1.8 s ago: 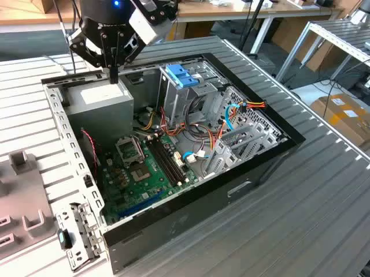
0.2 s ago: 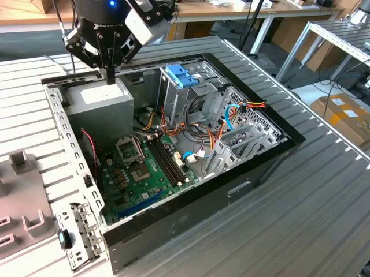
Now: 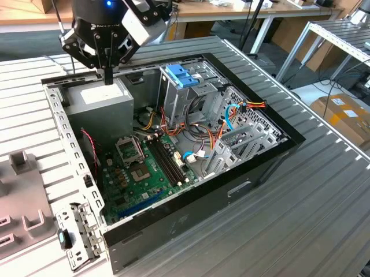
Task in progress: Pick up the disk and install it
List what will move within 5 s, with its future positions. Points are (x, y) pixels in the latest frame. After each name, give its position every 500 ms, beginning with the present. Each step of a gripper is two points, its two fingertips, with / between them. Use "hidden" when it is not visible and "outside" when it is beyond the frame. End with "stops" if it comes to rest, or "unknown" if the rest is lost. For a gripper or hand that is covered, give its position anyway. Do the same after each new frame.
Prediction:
gripper: (111, 85)/(111, 85) (107, 86)/(106, 86) (106, 86)/(106, 86) (105, 87)/(105, 87) (104, 87)/(103, 87) (103, 87)/(102, 87) (102, 87)/(102, 87) (102, 87)/(102, 87) (100, 88)/(100, 88) (95, 89)/(94, 89) (89, 90)/(89, 90)

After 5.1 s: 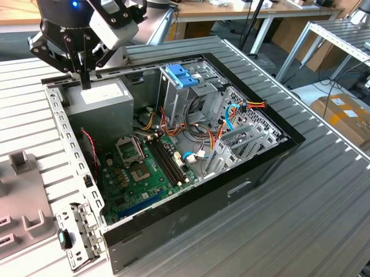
gripper: (88, 90)/(88, 90) (82, 91)/(81, 91) (77, 91)/(77, 91) (73, 91)/(73, 91) (66, 91)/(66, 91) (66, 92)/(65, 92) (61, 93)/(61, 93) (49, 95)/(49, 95) (37, 98)/(37, 98) (28, 100)/(27, 100) (24, 100)/(24, 100)

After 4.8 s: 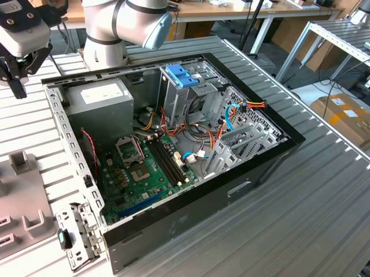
gripper: (24, 100)/(24, 100) (24, 100)/(24, 100) (24, 100)/(23, 100) (21, 101)/(20, 101) (18, 102)/(18, 102) (18, 102)/(18, 102) (18, 102)/(18, 102) (14, 102)/(14, 103) (7, 104)/(7, 104) outside outside

